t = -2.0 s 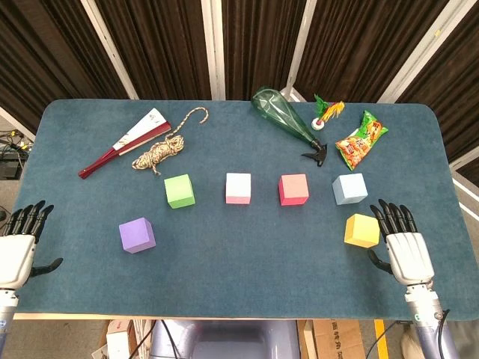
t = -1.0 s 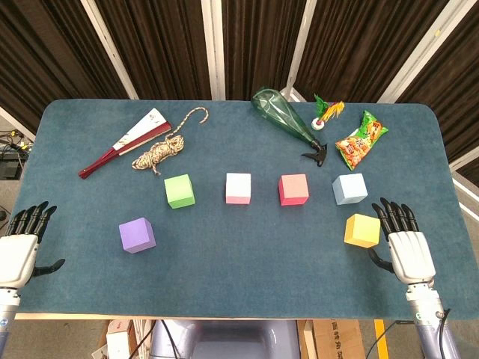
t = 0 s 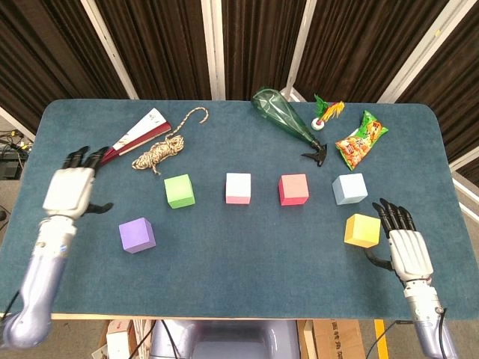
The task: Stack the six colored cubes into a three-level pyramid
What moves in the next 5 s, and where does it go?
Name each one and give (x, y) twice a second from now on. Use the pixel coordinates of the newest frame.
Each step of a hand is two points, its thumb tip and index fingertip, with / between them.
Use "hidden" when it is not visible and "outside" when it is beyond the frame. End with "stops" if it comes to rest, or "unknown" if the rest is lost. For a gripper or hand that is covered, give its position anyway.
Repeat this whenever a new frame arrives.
green cube: (180, 191) (180, 191) (180, 191) (180, 191) (181, 191) (202, 185) (211, 185) (214, 187) stops
left robot hand: (112, 204)/(108, 147) (144, 200)/(144, 150) (163, 205)/(165, 160) (173, 205)/(175, 162) (177, 204)/(179, 162) (196, 198)/(202, 155) (206, 197)/(217, 156) (209, 198)/(221, 158) (210, 199)/(223, 159) stops

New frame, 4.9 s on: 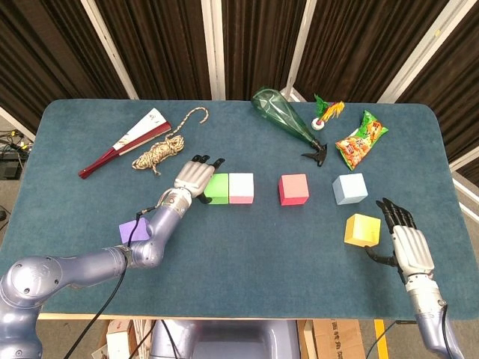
left robot hand: (211, 200)/(224, 160) (212, 201)/(227, 163) (200, 202)/(214, 157) (193, 193)/(206, 152) (194, 191)/(206, 153) (201, 194)/(215, 155) (207, 195)/(222, 157) (200, 191)/(212, 152) (167, 183)/(172, 138) (116, 196)/(109, 140) (84, 209)/(66, 150)
right robot hand: (366, 247)/(376, 201) (367, 246)/(377, 201) (367, 247)/(378, 201) (366, 247)/(377, 201) (367, 246)/(379, 201) (367, 245)/(380, 200) (368, 246)/(381, 200) (368, 247)/(380, 201) (369, 245)/(381, 200) (360, 240)/(369, 194) (321, 226)/(314, 179)

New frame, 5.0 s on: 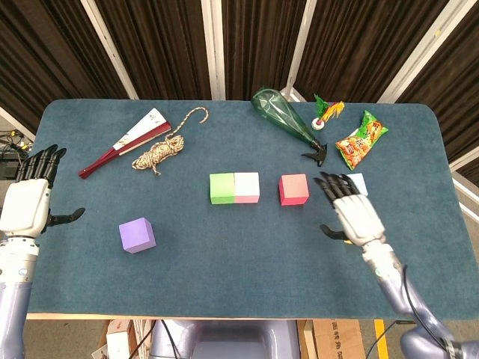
red cube: (293, 190) (293, 190) (293, 190) (293, 190) (289, 191) (279, 186) (274, 186) stops
left robot hand: (84, 209)/(66, 150) (82, 208)/(62, 148) (81, 206)/(61, 147) (80, 206)/(60, 146) (73, 211)/(49, 153) (73, 207)/(52, 148) (73, 205)/(52, 146) stops
right robot hand: (321, 226)/(314, 179) (296, 211)/(281, 168) (295, 206)/(282, 166) (294, 203)/(283, 165) (289, 201)/(281, 162) (280, 197)/(271, 158) (273, 197)/(264, 158) (271, 197)/(261, 158) (270, 197)/(260, 159) (270, 198)/(260, 160) (274, 200)/(264, 160)

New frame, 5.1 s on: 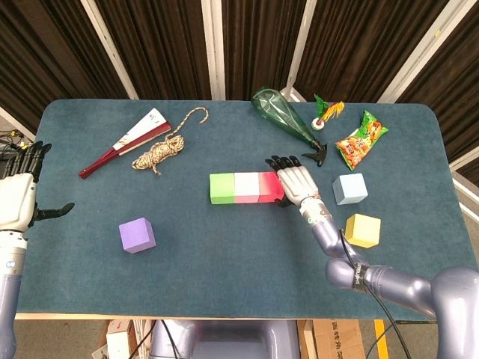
yellow cube: (362, 230) (362, 230) (362, 230) (362, 230) (362, 230) (362, 230) (362, 230) (362, 230) (362, 230) (359, 230) (341, 225)
left robot hand: (73, 203)/(51, 144) (76, 206)/(54, 146) (78, 205)/(55, 145) (78, 205)/(56, 145) (78, 205)/(55, 145) (78, 206)/(56, 146) (82, 209)/(64, 150) stops
right robot hand: (275, 200)/(266, 160) (294, 212)/(287, 171) (298, 220)/(290, 180) (293, 224)/(285, 185) (289, 225)/(281, 185) (299, 217)/(293, 175) (332, 222)/(332, 177) (352, 246)/(352, 201) (359, 248)/(361, 205) (357, 242)/(361, 203) (341, 238)/(342, 201)

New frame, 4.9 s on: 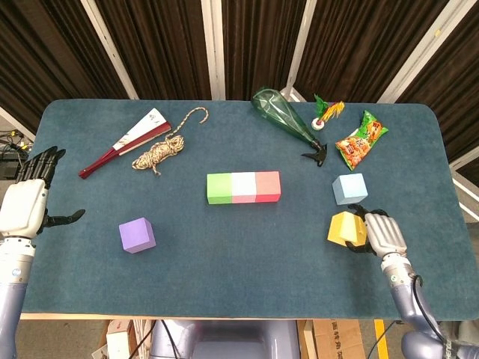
yellow cube: (347, 230) (315, 207) (285, 185) (270, 179) (262, 179) stops
right robot hand: (347, 242)/(349, 206) (317, 222)/(313, 182) (287, 198)/(278, 161) (272, 192)/(261, 156) (263, 191)/(255, 156) (260, 191)/(252, 156) stops

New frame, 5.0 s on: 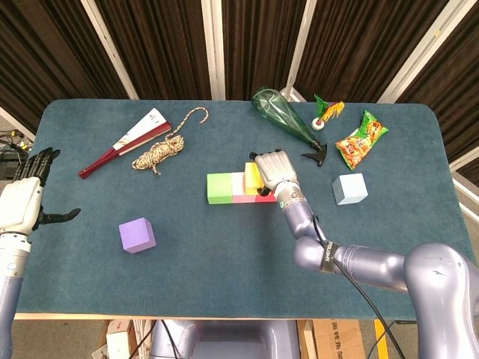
left robot hand: (79, 209)/(60, 150) (79, 209)/(59, 150) (79, 209)/(58, 150) (80, 210)/(60, 150) (80, 210)/(59, 150) (80, 211)/(60, 151) (89, 220)/(73, 160) (89, 245)/(87, 189) (113, 257)/(115, 205) (133, 251)/(134, 201) (130, 247)/(128, 197)
right robot hand: (258, 190)/(250, 156) (258, 190)/(249, 151) (259, 188)/(249, 151) (263, 194)/(251, 153) (265, 197)/(254, 154) (281, 201)/(270, 157) (331, 217)/(330, 171) (350, 224)/(354, 177) stops

